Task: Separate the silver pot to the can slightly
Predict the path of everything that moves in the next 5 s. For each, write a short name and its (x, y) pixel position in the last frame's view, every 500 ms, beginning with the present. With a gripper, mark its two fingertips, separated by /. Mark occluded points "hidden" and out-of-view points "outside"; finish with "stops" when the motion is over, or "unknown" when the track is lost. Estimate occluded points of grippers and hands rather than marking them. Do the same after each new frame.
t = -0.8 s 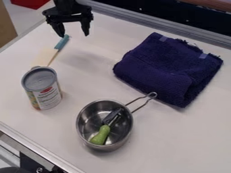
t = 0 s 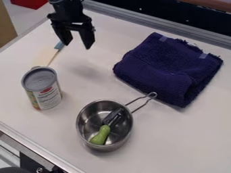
silver pot: (106, 124) (106, 124) (106, 124) (106, 124) (106, 124) (106, 125) (107, 124) (109, 117) (112, 102) (125, 103) (151, 131)
green-handled spatula: (106, 127) (106, 127) (106, 127) (106, 127) (106, 127) (106, 127) (107, 126) (110, 119) (112, 105) (124, 107) (151, 136)
black robot gripper: (67, 45)/(88, 49) (86, 74)/(101, 87) (92, 85)/(103, 101) (94, 94)/(104, 109) (94, 102)/(103, 117) (95, 109)/(101, 119) (96, 114)/(100, 118) (93, 112)/(98, 115) (90, 105)/(96, 106) (97, 111)/(105, 111) (121, 139)/(129, 138)

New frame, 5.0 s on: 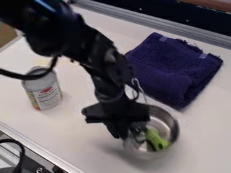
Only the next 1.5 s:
silver pot: (151, 131) (156, 137) (155, 134) (154, 133)
green-handled spatula: (151, 136) (157, 142) (156, 139) (154, 138)
black robot gripper: (121, 139)/(129, 138) (126, 145)/(134, 144) (125, 142)/(133, 141) (125, 139)/(132, 139)

